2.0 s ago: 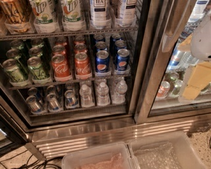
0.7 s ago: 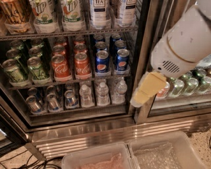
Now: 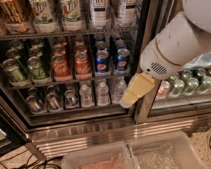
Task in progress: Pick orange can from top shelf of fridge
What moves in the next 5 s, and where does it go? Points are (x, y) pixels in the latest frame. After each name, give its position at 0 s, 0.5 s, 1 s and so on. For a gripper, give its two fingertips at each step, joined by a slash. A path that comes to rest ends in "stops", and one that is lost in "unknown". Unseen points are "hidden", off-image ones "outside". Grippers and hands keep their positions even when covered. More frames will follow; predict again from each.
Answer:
robot gripper with yellow fingers: (124, 106)/(151, 59) (113, 111)/(140, 64) (92, 109)/(118, 64) (84, 102)/(111, 59) (80, 100)/(109, 57) (72, 100)/(100, 58) (61, 99)/(90, 57) (55, 93)/(87, 51) (51, 94)/(84, 51) (26, 96)/(64, 52) (19, 96)/(58, 50)

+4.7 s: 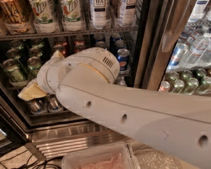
robot gripper with yellow fingers: (19, 97)/(57, 51) (19, 96)/(59, 50) (17, 86)/(62, 40) (10, 83)/(59, 36) (6, 74)/(60, 29) (1, 54)/(59, 22) (0, 48)/(56, 20) (0, 47)/(49, 20) (0, 47)/(36, 20) (0, 45)/(33, 18) (0, 43)/(29, 17)

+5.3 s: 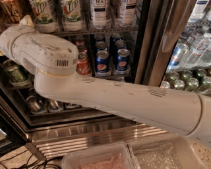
white 7UP can: (44, 12) (44, 12) (44, 12) (44, 12) (44, 12) (45, 11) (46, 11) (48, 11) stops
robot gripper with yellow fingers: (0, 41)/(27, 16) (0, 36)/(27, 10) (0, 33)/(30, 9) (0, 27)/(28, 5) (0, 21)/(26, 1) (0, 17)/(27, 0) (0, 12)/(30, 0) (0, 13)/(34, 1) (0, 14)/(35, 2) (0, 15)/(35, 3) (0, 15)/(34, 4)

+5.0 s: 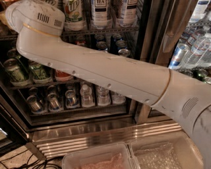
robot gripper with yellow fingers: (0, 15)/(34, 4) (0, 15)/(33, 4) (0, 14)/(31, 4) (0, 14)/(30, 4) (1, 14)/(29, 5) (3, 14)/(28, 6) (3, 14)/(27, 7) stops

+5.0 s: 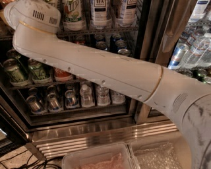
orange LaCroix can: (16, 12) (16, 12) (16, 12) (16, 11) (16, 6) (16, 3) hidden hidden hidden hidden hidden
robot gripper with yellow fingers: (5, 15)/(27, 8) (5, 15)/(27, 8) (5, 14)/(27, 8) (5, 13)/(27, 7) (5, 8)/(27, 3) (5, 5)/(27, 0) outside outside outside outside outside

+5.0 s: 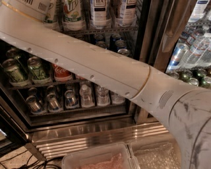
orange LaCroix can: hidden hidden hidden hidden hidden hidden hidden hidden (1, 67) (5, 82) (2, 81)
robot gripper with yellow fingers: outside outside outside outside outside outside outside outside (0, 73)/(14, 67) (0, 87)/(18, 82) (0, 87)/(14, 81)

